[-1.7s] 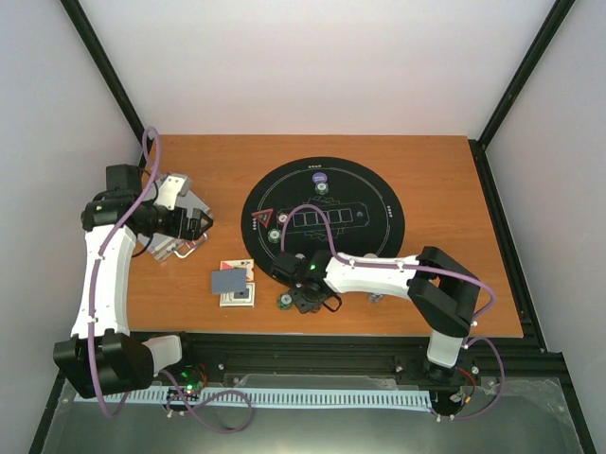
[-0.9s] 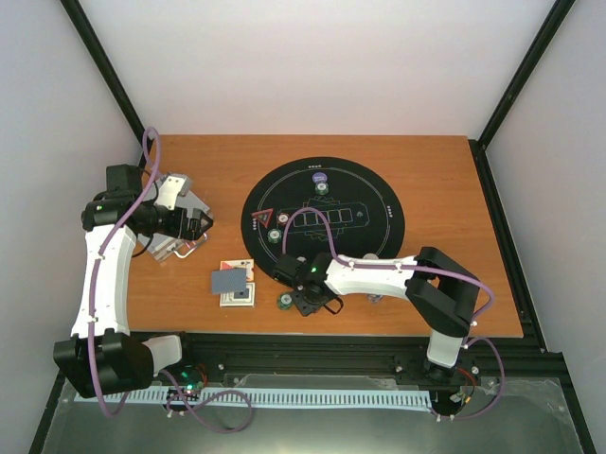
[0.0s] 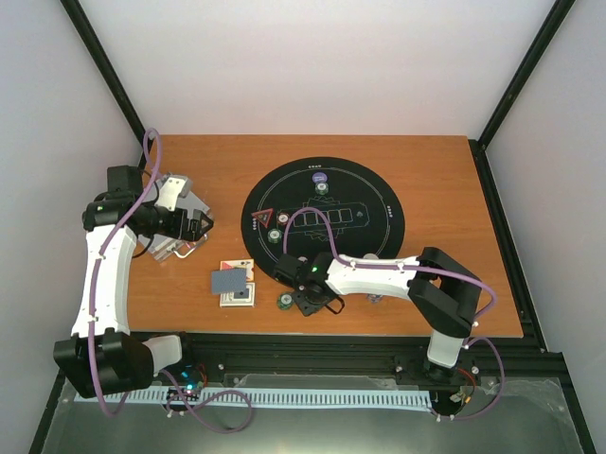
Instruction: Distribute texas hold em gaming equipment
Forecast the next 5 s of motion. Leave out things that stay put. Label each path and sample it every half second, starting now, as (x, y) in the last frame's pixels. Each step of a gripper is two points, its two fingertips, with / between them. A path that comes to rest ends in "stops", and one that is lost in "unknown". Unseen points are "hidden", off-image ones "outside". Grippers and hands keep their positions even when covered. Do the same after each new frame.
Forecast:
robot's right gripper: (307, 304)/(319, 296) (304, 295)/(316, 287) (327, 198)/(340, 194) (335, 187)/(347, 185) (332, 186)/(345, 184) (332, 179)/(349, 177) (319, 218)/(343, 211) (300, 298)/(324, 286) (301, 311)/(324, 299) (302, 308)/(320, 299) (307, 306)/(320, 299)

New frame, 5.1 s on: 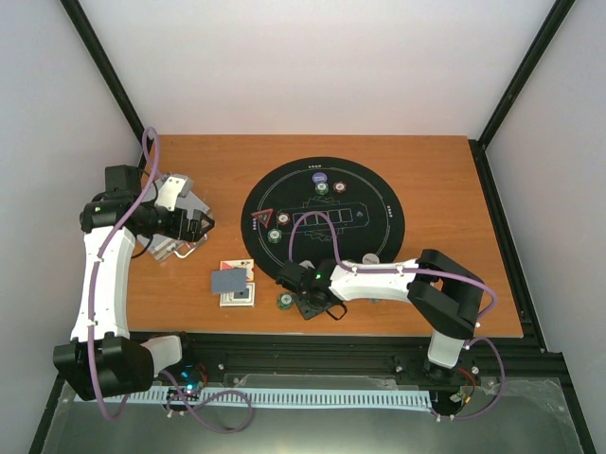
robot's right gripper: (307, 307)/(321, 299) (308, 306)/(322, 299) (308, 302)/(320, 295) (334, 254)/(347, 250) (349, 240)/(362, 237) (350, 244)/(362, 242) (349, 245)/(363, 242) (351, 249)/(365, 246) (349, 242)/(374, 237) (357, 276)/(389, 272) (362, 289)/(387, 287)

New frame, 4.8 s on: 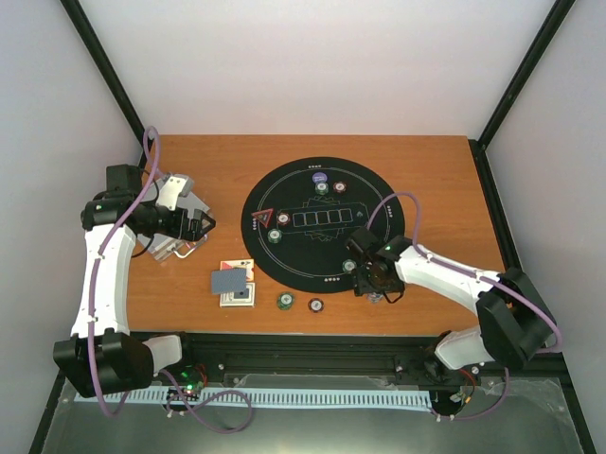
robot's right gripper: (360, 288)/(388, 285) (364, 289)/(385, 287) (366, 288)/(383, 287) (367, 288)/(382, 287) (367, 276)/(382, 275) (328, 231)/(342, 229) (290, 209)/(302, 206) (291, 231)/(303, 227) (284, 234)/(296, 230) (282, 235)/(300, 230) (308, 230)/(328, 224)

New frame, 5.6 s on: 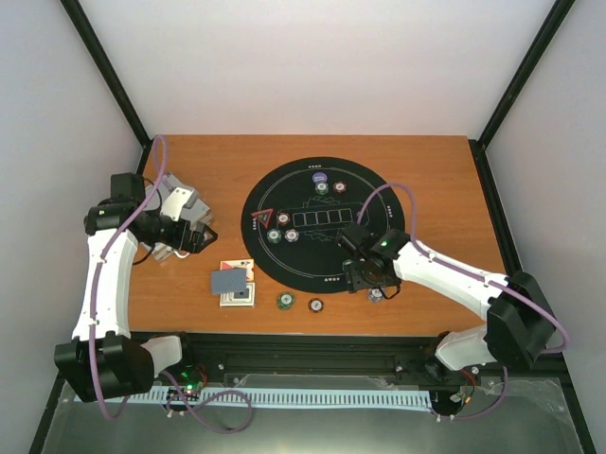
purple and white poker chip: (376, 291) hidden hidden hidden hidden hidden hidden (357, 208) (356, 188) stops
robot's right gripper: (354, 283)/(384, 278) (360, 292)/(389, 288) (363, 292)/(387, 291) (368, 289)/(383, 289) (368, 289)/(385, 288) (369, 289)/(384, 288) (361, 262)/(376, 262) (348, 200)/(362, 200) (352, 183)/(364, 184) stops

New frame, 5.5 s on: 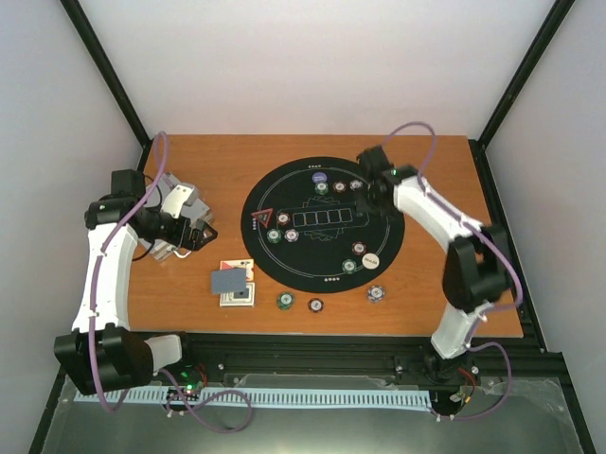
purple and white poker chip: (376, 292) (376, 292) hidden hidden hidden hidden (377, 242) (377, 242) (377, 241) hidden hidden
robot's left gripper: (189, 224)/(216, 235) (189, 224)/(216, 235) (189, 224)/(216, 235) (189, 224)/(216, 235) (189, 223)/(216, 235) (189, 223)/(216, 235) (189, 224)/(216, 237) (193, 239)/(212, 262) (201, 262)/(211, 295) (210, 266)/(213, 301) (214, 263)/(213, 297)
robot's right gripper: (359, 208)/(384, 210) (366, 280)/(394, 282) (361, 287)/(386, 290) (367, 289)/(383, 291) (371, 290)/(386, 291) (367, 269)/(382, 270) (371, 235)/(385, 236) (369, 237)/(386, 239) (362, 219)/(391, 224) (329, 236)/(360, 237) (313, 244)/(344, 245)

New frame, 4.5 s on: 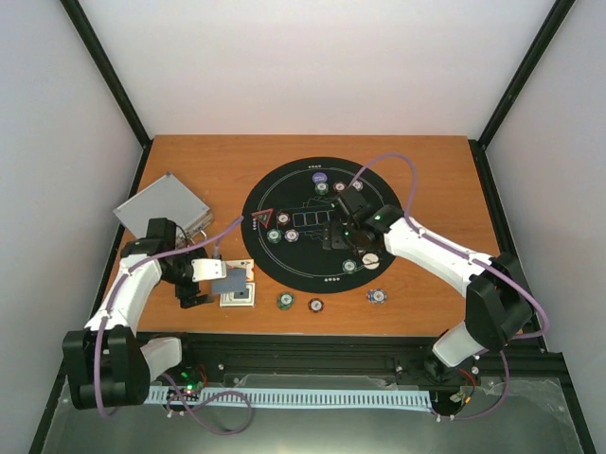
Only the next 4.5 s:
robot's right gripper: (326, 238)/(357, 239) (313, 244)/(343, 246) (313, 247)/(343, 248) (311, 246)/(341, 248) (309, 249)/(337, 252) (307, 250)/(335, 252) (308, 253)/(335, 255) (306, 254)/(333, 257) (303, 256)/(329, 258) (297, 257)/(320, 260)

